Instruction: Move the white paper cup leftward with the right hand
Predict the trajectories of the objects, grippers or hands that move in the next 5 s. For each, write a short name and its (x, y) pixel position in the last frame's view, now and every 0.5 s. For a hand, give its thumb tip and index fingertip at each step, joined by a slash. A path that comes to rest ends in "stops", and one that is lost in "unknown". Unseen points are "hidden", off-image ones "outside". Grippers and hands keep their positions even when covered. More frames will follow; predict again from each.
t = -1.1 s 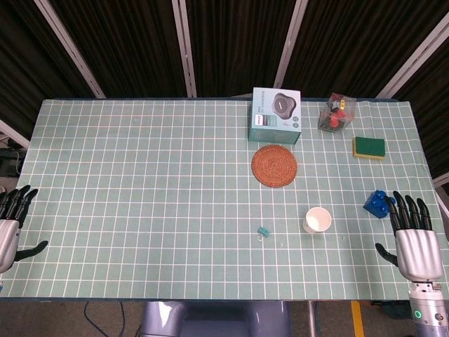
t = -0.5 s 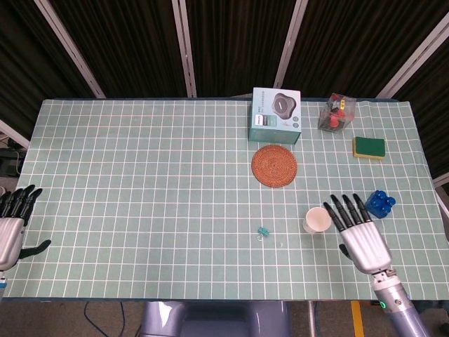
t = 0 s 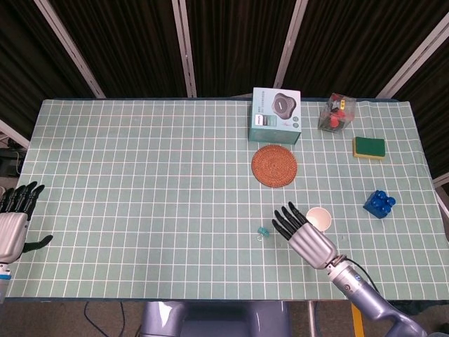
white paper cup: (317, 220) (320, 221) (325, 222) (318, 217) (292, 215) (293, 224) (297, 229) (299, 232) (300, 232) (296, 229) (284, 218)
right robot hand: (297, 239)/(273, 220) (307, 236)/(283, 219) (314, 233)/(293, 214) (308, 227)/(288, 204) (293, 226)/(275, 194) (296, 237)/(273, 202) (298, 240)/(275, 209) (295, 241)/(273, 216) (292, 241)/(269, 220) (288, 237)/(267, 216) (279, 228)/(265, 196)

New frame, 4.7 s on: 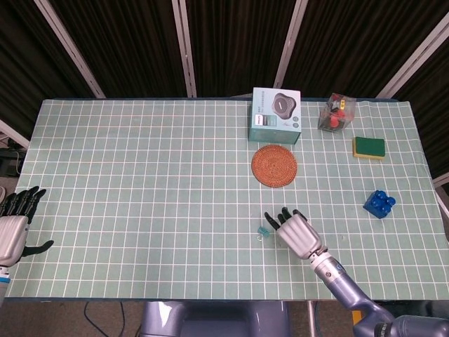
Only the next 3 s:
white paper cup: (293, 226) (278, 213) (260, 218) (253, 222) (257, 230) (260, 234) (260, 234)
right robot hand: (286, 234)/(265, 213) (275, 225)/(265, 185) (256, 230)/(247, 190) (249, 234)/(240, 195) (252, 241)/(241, 202) (257, 246)/(246, 205) (300, 235)/(297, 190)

